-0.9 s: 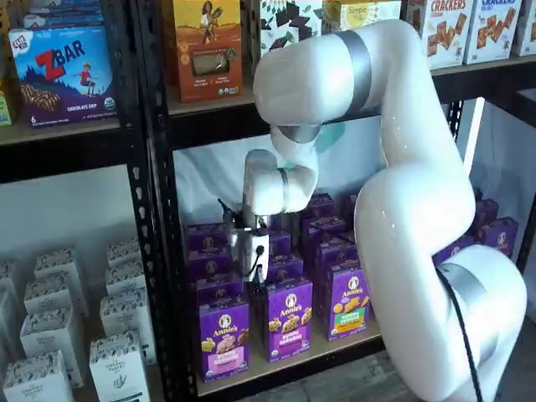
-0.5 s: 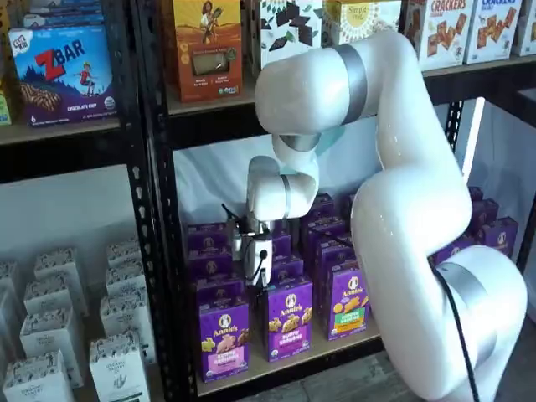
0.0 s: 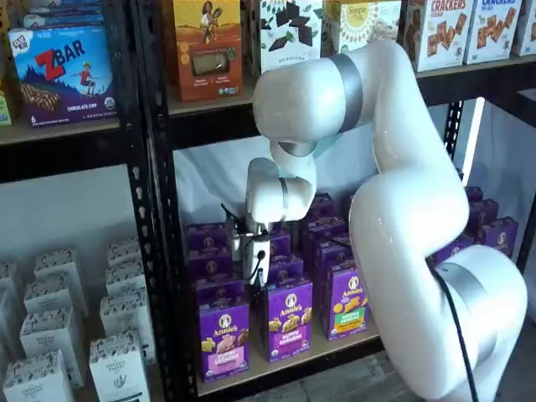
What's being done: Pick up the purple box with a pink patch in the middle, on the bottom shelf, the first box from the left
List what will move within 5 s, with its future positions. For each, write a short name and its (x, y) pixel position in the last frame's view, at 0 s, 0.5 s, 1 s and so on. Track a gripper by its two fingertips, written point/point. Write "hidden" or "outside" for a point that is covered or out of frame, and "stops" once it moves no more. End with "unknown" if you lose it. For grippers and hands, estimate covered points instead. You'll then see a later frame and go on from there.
gripper: (258, 307)/(248, 288) (253, 306)/(243, 287) (248, 311)/(238, 292) (244, 316)/(234, 297) (242, 321)/(232, 302) (240, 326)/(231, 307) (239, 329)/(230, 310) (238, 330)/(229, 313) (236, 329)/(230, 316) stops

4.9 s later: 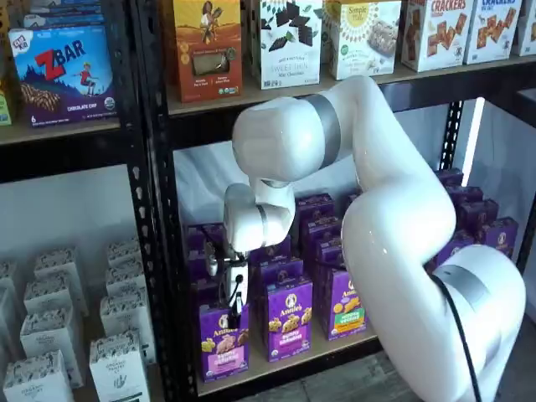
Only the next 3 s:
purple box with pink patch: (224, 341) (224, 341) (225, 341) (227, 341) (231, 344) (239, 351) (245, 357)
gripper: (234, 328)/(230, 320) (234, 328)/(230, 320) (234, 327)/(231, 319) (236, 325)/(233, 318) (240, 327)/(237, 320) (249, 334)/(246, 327) (255, 339)/(252, 332)

